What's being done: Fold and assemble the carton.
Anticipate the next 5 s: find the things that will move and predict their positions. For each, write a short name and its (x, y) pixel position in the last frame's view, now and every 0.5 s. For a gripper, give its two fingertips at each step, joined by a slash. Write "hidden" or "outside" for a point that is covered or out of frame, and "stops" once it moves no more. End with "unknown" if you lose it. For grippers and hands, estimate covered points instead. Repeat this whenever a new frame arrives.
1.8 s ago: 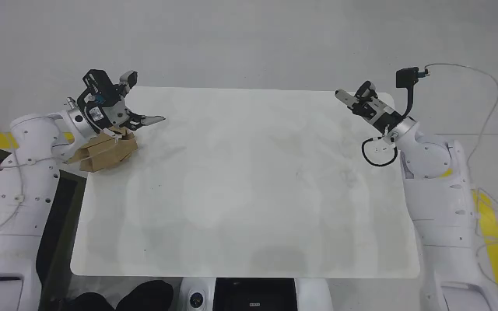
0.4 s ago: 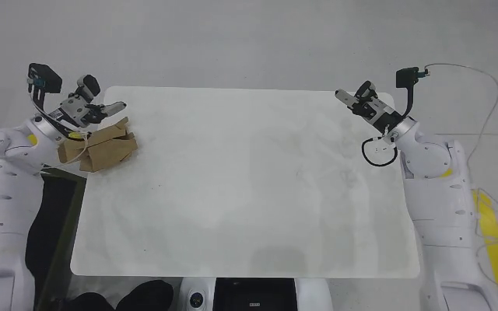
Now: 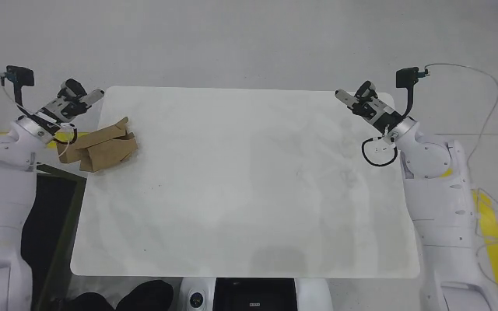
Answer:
brown cardboard carton: (101, 147) (101, 147) (101, 147) (101, 147) (101, 147) (107, 145) (112, 145) stops
robot's left gripper: (80, 84)/(102, 93) (66, 95)/(75, 80) (27, 108)/(37, 85) (25, 134)/(38, 107) (53, 146)/(62, 118) (68, 140)/(74, 114) (65, 129)/(74, 106) (58, 130)/(71, 109) (62, 137)/(70, 112) (74, 152)/(76, 127) (84, 148)/(85, 133)

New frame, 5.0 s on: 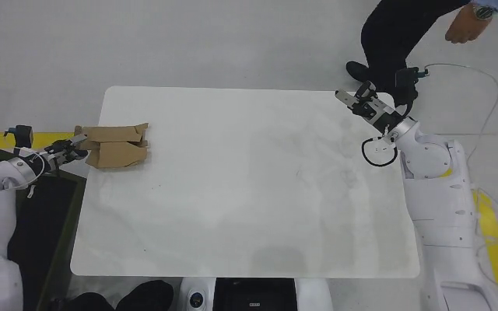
brown cardboard carton: (114, 145) (120, 126) (126, 107) (166, 106) (206, 122) (232, 138) (238, 144) (242, 149) (252, 162) (263, 174) (258, 178)
robot's left gripper: (84, 148)/(85, 133) (77, 127)/(77, 126) (83, 93)/(82, 93) (132, 83)/(132, 83) (178, 96)/(178, 96) (211, 109)/(211, 109) (215, 110)/(215, 110) (218, 122)/(218, 122) (236, 136)/(236, 136) (251, 136)/(251, 136) (254, 140)/(254, 140)
robot's right gripper: (336, 93)/(356, 85) (336, 93)/(356, 85) (336, 93)/(356, 85) (336, 93)/(356, 85) (336, 93)/(356, 85) (336, 93)/(356, 85) (336, 93)/(356, 85) (330, 98)/(347, 92) (305, 125)/(305, 113) (280, 152)/(279, 139) (267, 163)/(265, 154)

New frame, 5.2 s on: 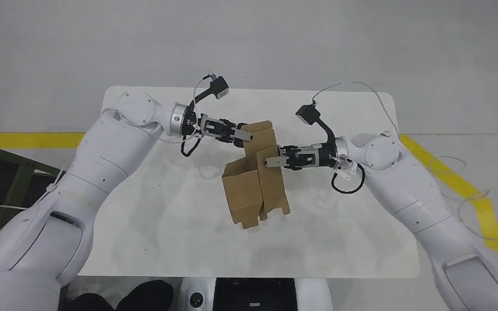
brown cardboard carton: (255, 179) (255, 176) (256, 173) (259, 150) (263, 127) (265, 109) (265, 113) (266, 136) (267, 159) (267, 170) (266, 172)
robot's left gripper: (253, 137)/(253, 137) (251, 136)/(251, 136) (245, 125)/(244, 122) (234, 114)/(227, 112) (244, 130)/(239, 130) (245, 128)/(241, 126) (244, 125)/(244, 125) (240, 145)/(240, 145) (243, 168)/(243, 168) (243, 174)/(243, 174) (241, 175)/(241, 175)
robot's right gripper: (266, 163)/(264, 157) (265, 163)/(264, 161) (266, 159)/(266, 159) (280, 127)/(280, 127) (280, 104)/(280, 104) (281, 101)/(280, 101) (283, 99)/(283, 100) (303, 121)/(294, 124) (305, 141)/(301, 143) (294, 158)/(291, 157) (291, 159)/(291, 159)

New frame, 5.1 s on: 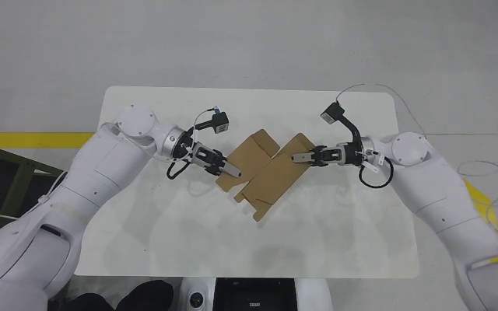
brown cardboard carton: (266, 172) (275, 150) (273, 140) (272, 129) (275, 125) (272, 127) (268, 128) stops
robot's left gripper: (241, 175)/(241, 175) (232, 150)/(230, 143) (224, 135)/(220, 126) (228, 129)/(224, 121) (231, 130)/(225, 120) (232, 124)/(221, 113) (232, 120)/(219, 105) (234, 122)/(222, 107) (235, 126)/(226, 111) (236, 127)/(231, 115) (236, 126)/(234, 118)
robot's right gripper: (292, 158)/(292, 158) (300, 140)/(300, 140) (298, 131)/(298, 131) (298, 125)/(298, 125) (299, 123)/(299, 123) (296, 124)/(296, 124) stops

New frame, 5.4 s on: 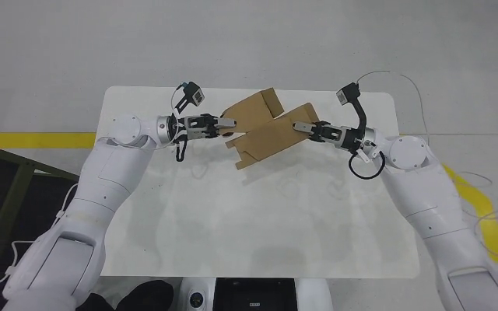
brown cardboard carton: (267, 128) (259, 135) (252, 142) (255, 148) (259, 150) (261, 151) (265, 152) (268, 151) (269, 148) (266, 147) (265, 146)
robot's left gripper: (237, 123)/(237, 122) (236, 120)/(236, 119) (235, 137)/(235, 137) (242, 145)/(242, 145) (244, 146)/(244, 146) (245, 147)/(245, 147) (246, 149)/(246, 149) (247, 151)/(247, 151) (242, 149)/(237, 143) (244, 146)/(230, 139) (249, 145)/(240, 139)
robot's right gripper: (293, 125)/(293, 125) (307, 118)/(307, 121) (320, 132)/(304, 134) (284, 140)/(280, 140) (273, 141)/(273, 141) (265, 145)/(264, 146) (262, 144)/(261, 145) (260, 145)/(260, 145) (261, 142)/(261, 142) (255, 139)/(255, 139) (250, 143)/(250, 143)

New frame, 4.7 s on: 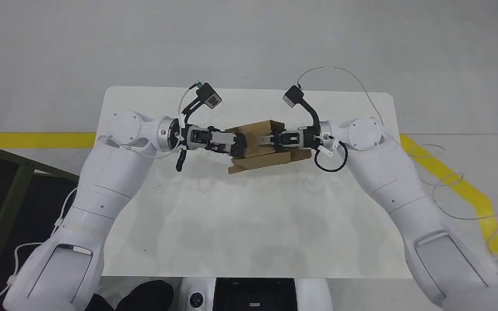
brown cardboard carton: (264, 147) (267, 146) (269, 145) (265, 154) (261, 163) (265, 148) (262, 135) (260, 126) (257, 120) (251, 119) (251, 119)
robot's left gripper: (245, 146)/(233, 139) (251, 145)/(244, 140) (244, 142)/(236, 135) (238, 141)/(230, 130) (238, 143)/(231, 132) (239, 144)/(232, 134) (242, 147)/(234, 138) (244, 150)/(236, 141) (246, 154)/(238, 146) (246, 152)/(237, 143) (244, 150)/(235, 141)
robot's right gripper: (252, 141)/(252, 141) (251, 143)/(251, 143) (259, 138)/(259, 138) (254, 151)/(254, 151) (249, 160)/(249, 160) (257, 141)/(257, 141) (254, 126)/(254, 126) (251, 118)/(251, 118) (251, 111)/(251, 111) (243, 121)/(243, 121) (244, 124)/(244, 124)

